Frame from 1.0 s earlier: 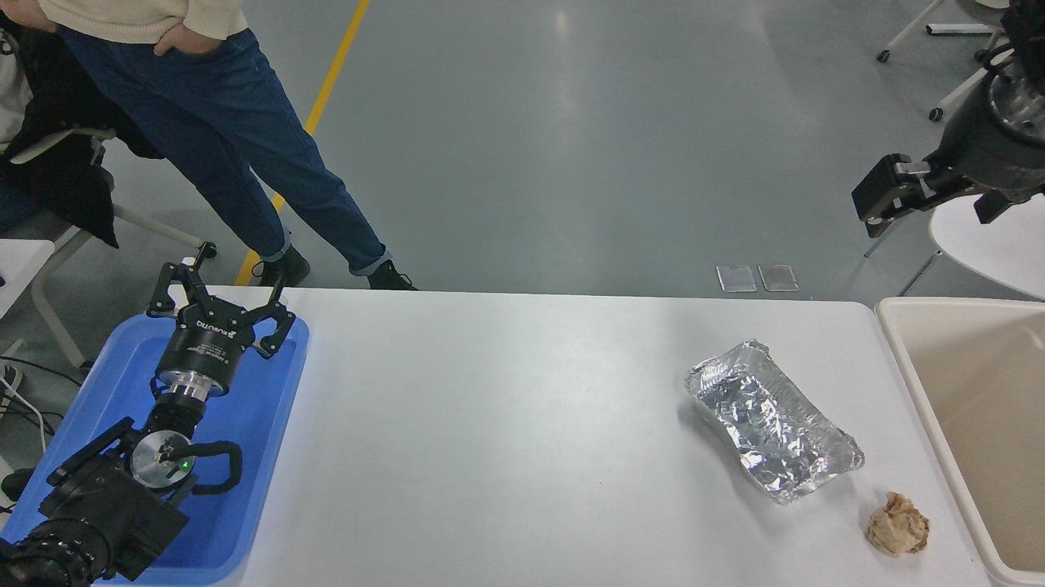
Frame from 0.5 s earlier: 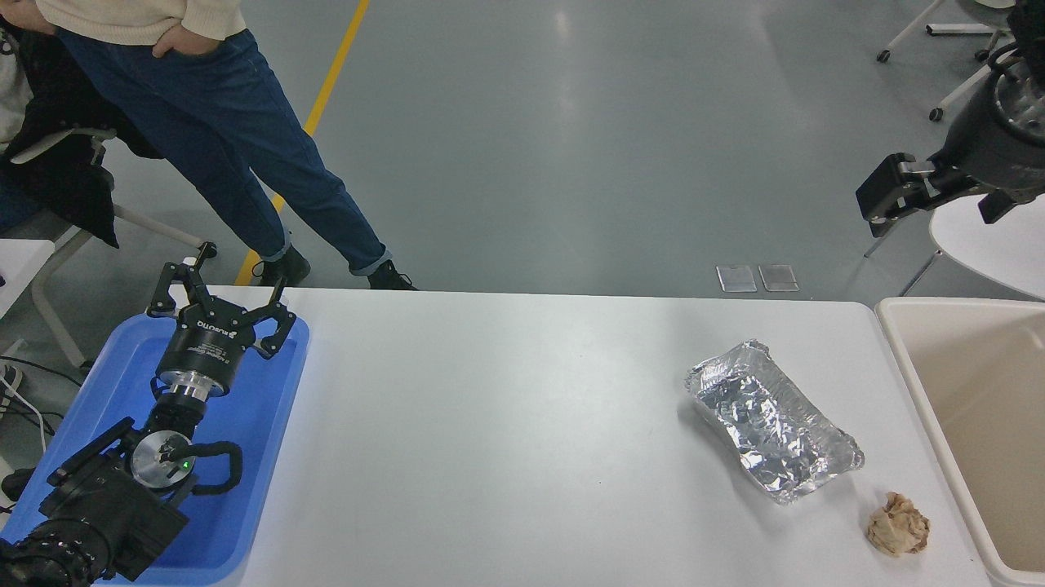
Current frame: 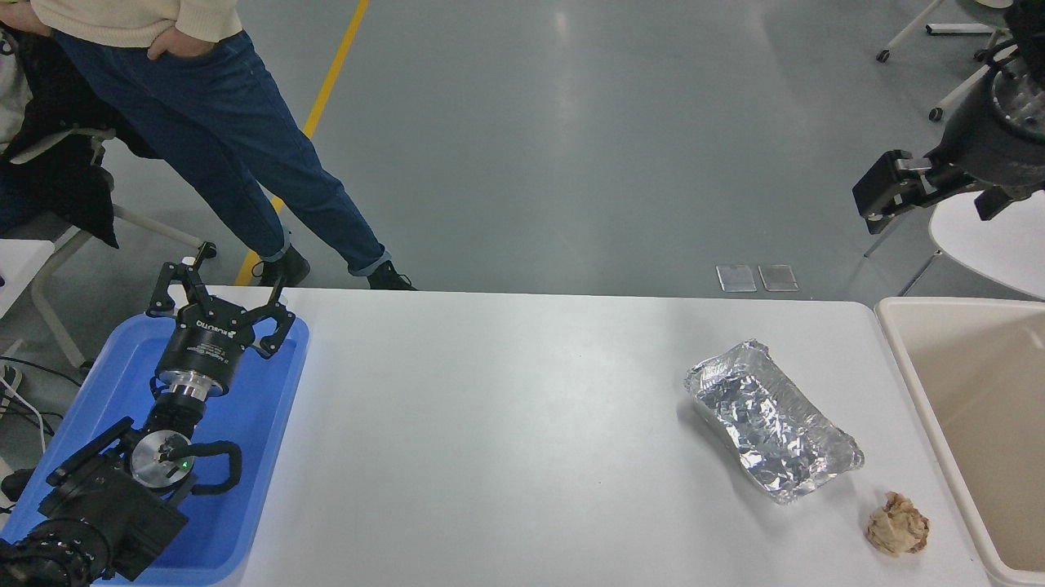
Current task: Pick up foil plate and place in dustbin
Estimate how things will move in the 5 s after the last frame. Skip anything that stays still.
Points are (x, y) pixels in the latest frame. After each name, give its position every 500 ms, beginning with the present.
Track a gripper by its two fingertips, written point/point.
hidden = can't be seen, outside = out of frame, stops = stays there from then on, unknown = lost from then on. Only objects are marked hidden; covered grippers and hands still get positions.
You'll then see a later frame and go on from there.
crumpled foil tray: (771, 422) (771, 422) (771, 422) (771, 422) (771, 422) (771, 422) (767, 425) (766, 427) (774, 436) (793, 398) (825, 302)
robot's right gripper: (883, 226)/(988, 212) (883, 232)/(987, 219) (858, 268)/(954, 260) (838, 331)/(919, 317) (807, 384)/(870, 359) (788, 412)/(841, 391) (802, 413)/(816, 408) (809, 437)/(809, 437) (825, 455)/(825, 455) (858, 449)/(858, 449) (891, 330)/(891, 330)

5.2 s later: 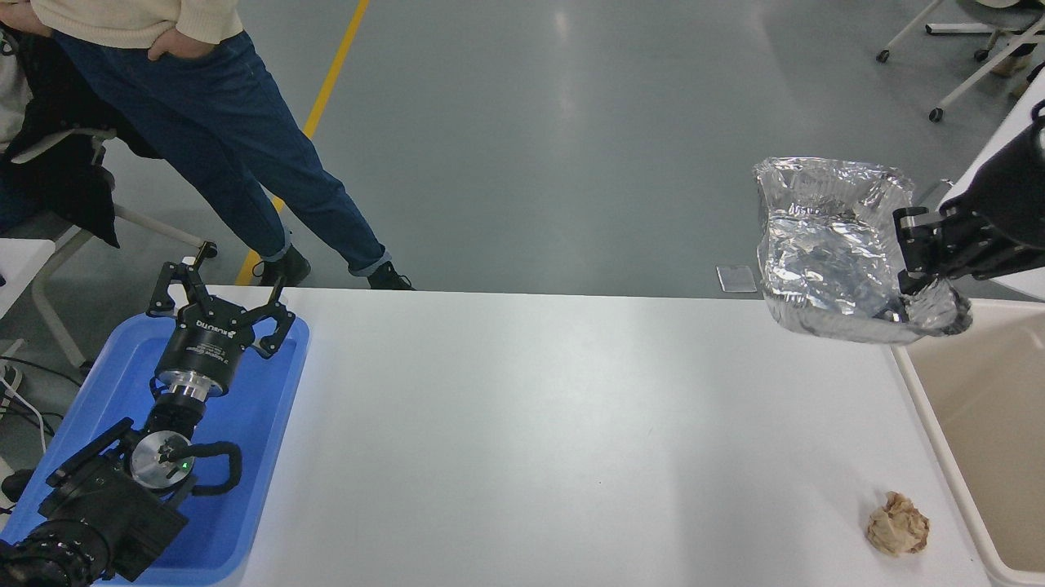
crumpled foil tray: (843, 251) (891, 222) (990, 228) hidden hidden (1042, 384) (1038, 394) (1034, 395) hidden hidden hidden
robot's right gripper: (914, 289)/(914, 289) (979, 262)/(979, 262) outside outside outside outside outside outside outside (1026, 396)/outside (939, 400)/(1031, 416)

